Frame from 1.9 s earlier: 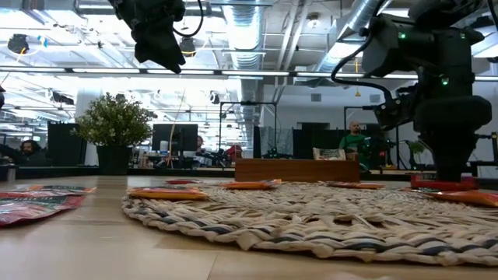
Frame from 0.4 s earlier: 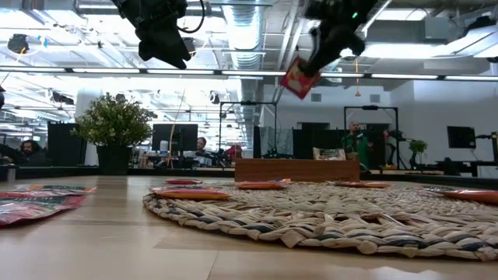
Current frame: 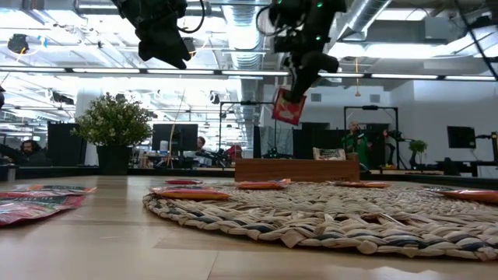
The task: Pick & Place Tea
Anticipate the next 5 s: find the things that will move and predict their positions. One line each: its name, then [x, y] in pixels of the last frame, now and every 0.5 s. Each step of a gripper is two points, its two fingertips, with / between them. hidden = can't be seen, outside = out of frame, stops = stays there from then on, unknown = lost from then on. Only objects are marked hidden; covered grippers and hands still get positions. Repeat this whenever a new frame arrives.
red tea packet: [289, 107] [289, 133] [294, 145] [291, 148] [295, 149] [297, 156] stops
robot's right gripper: [294, 102]/[294, 102] [294, 127]/[294, 127] [297, 139]/[297, 139] [298, 142]/[298, 142] [298, 143]/[297, 143] [299, 143]/[297, 143] [314, 127]/[311, 130] [297, 133]/[294, 135] [300, 142]/[297, 145] [295, 146]/[292, 147] [296, 148]/[293, 150]

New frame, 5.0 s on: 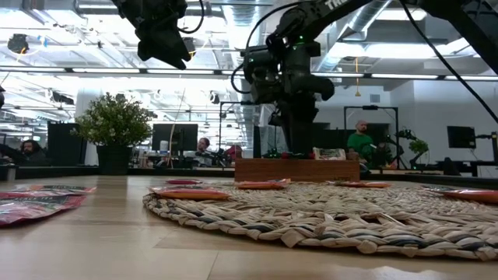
robot's left gripper: [186, 69]/[190, 61] [186, 69]/[190, 62] [186, 69]/[190, 62] [190, 66]/[195, 58] [190, 66]/[195, 58] [192, 70]/[196, 64] [197, 100]/[201, 96] stops
robot's right gripper: [296, 148]/[293, 150] [299, 156]/[297, 157] [295, 156]/[293, 156] [288, 146]/[287, 145] [293, 127]/[293, 127] [333, 67]/[332, 70] [416, 53]/[415, 59] outside outside outside outside

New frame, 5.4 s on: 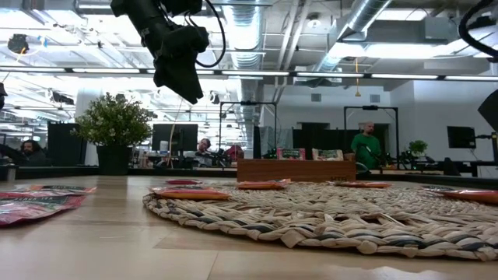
red tea packet: hidden hidden hidden hidden hidden hidden [385, 116] [319, 124] [293, 139] [296, 147] [294, 158]
robot's left gripper: [197, 103]/[202, 98] [199, 102]/[204, 97] [199, 102]/[204, 97] [202, 100]/[206, 95] [203, 99]/[208, 94] [198, 103]/[203, 98] [182, 111]/[185, 108] [178, 112]/[181, 110] [157, 124]/[160, 123] [168, 93]/[173, 86] [157, 59]/[158, 47]
robot's right gripper: outside outside outside outside outside outside [381, 97]/[381, 97] [318, 107]/[318, 107] [298, 125]/[298, 125] [300, 133]/[300, 133] [301, 144]/[301, 144]

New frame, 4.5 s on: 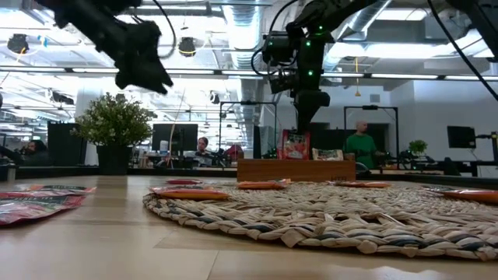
red tea packet: [296, 147] [294, 158] [294, 159] [292, 163] stops
robot's left gripper: [168, 93]/[173, 86] [157, 59]/[158, 47] [148, 72]/[148, 60] [146, 78]/[147, 65] [144, 83]/[145, 71] [144, 81]/[143, 68] [143, 78]/[142, 65] stops
robot's right gripper: [300, 133]/[300, 133] [301, 144]/[301, 144] [300, 144]/[300, 144] [311, 127]/[310, 126] [391, 26]/[384, 39] outside outside outside outside outside outside

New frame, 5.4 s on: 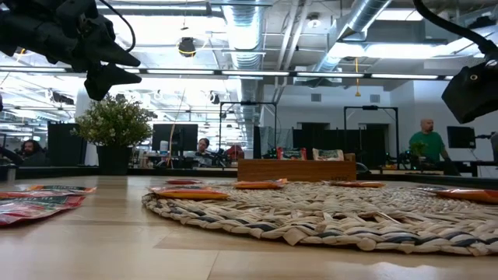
red tea packet: hidden hidden hidden [401, 97] [361, 107] [321, 118] [296, 130] [296, 144] [296, 154] [293, 156] [293, 158]
robot's right gripper: outside outside outside [400, 80]/[400, 80] [358, 93]/[358, 93] [323, 98]/[323, 98] [308, 121]/[308, 121] [306, 129]/[306, 129] [310, 143]/[310, 143] [302, 143]/[302, 143] [307, 143]/[307, 143]

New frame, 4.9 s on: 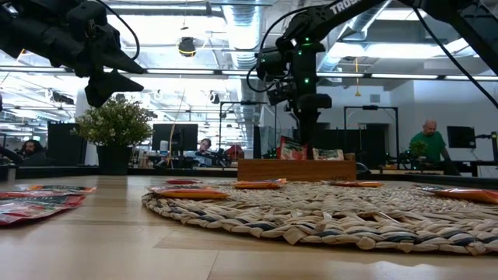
red tea packet: [184, 182] [184, 182] [184, 182] [184, 182] [184, 182] [184, 182] [184, 182] [184, 182] [184, 182] [184, 181] [208, 150]
robot's left gripper: [144, 88]/[144, 73] [144, 87]/[144, 73] [144, 88]/[144, 73] [152, 81]/[153, 65] [187, 94]/[190, 79] [196, 128]/[202, 120] [185, 147]/[192, 143] [183, 167]/[187, 166] [183, 175]/[188, 173] [180, 189]/[183, 188] [182, 170]/[182, 170]
robot's right gripper: [304, 143]/[304, 143] [309, 143]/[307, 142] [319, 98]/[316, 101] [352, 72]/[351, 78] [379, 94]/[381, 102] [386, 82]/[385, 91] [393, 87]/[392, 96] [392, 95]/[392, 103] stops

